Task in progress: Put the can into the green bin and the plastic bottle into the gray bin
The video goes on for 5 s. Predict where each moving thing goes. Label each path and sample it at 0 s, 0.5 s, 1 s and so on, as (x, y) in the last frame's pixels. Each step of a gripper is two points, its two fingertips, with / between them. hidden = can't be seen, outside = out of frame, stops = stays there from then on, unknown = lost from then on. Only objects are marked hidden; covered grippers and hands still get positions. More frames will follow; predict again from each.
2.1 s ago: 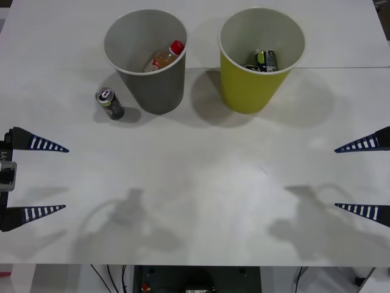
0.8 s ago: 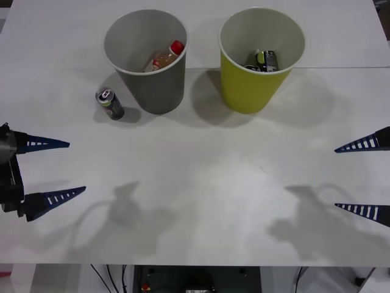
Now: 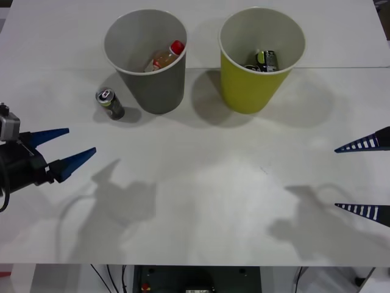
black and green drink can: (110, 104) (110, 104) (110, 104) (110, 104) (110, 104) (110, 104) (110, 104) (110, 104) (111, 105) (99, 112) (80, 121)
robot's left gripper: (93, 150)/(68, 132) (97, 156)/(74, 135) (97, 145)/(72, 127) (103, 133)/(77, 118) (111, 120)/(85, 108) (123, 111)/(96, 100) (130, 106)/(103, 95) (126, 104)/(110, 97) (119, 101)/(118, 100) (107, 108)/(105, 107) (89, 120)/(88, 119)

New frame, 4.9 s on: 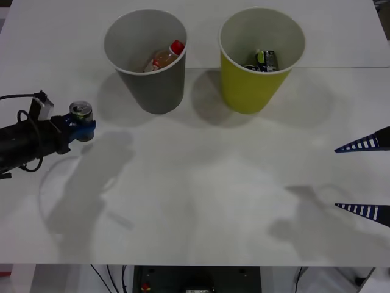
black and green drink can: (82, 121) (61, 114) (42, 104) (63, 78) (111, 47) (159, 24) (208, 0) (250, 0) (271, 2) (274, 14) (268, 58)
robot's left gripper: (92, 120)/(90, 118) (76, 118)/(75, 117) (50, 104)/(48, 102) (74, 93)/(73, 91) (124, 37)/(122, 34) (175, 1)/outside outside outside outside (290, 3)/outside (279, 24)/outside

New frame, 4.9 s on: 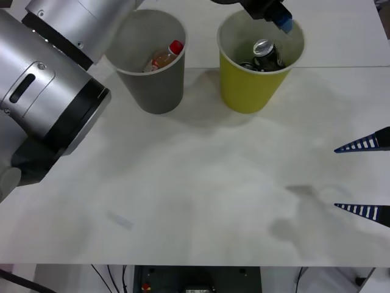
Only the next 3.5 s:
black and green drink can: (268, 57) (274, 67) (277, 66) stops
robot's left gripper: (284, 23)/outside (225, 18)/outside (135, 39)/(122, 2) (59, 89)/(48, 47) (27, 139)/(23, 94) (19, 165)/(14, 119) (18, 188)/(15, 141) (18, 202)/(18, 153)

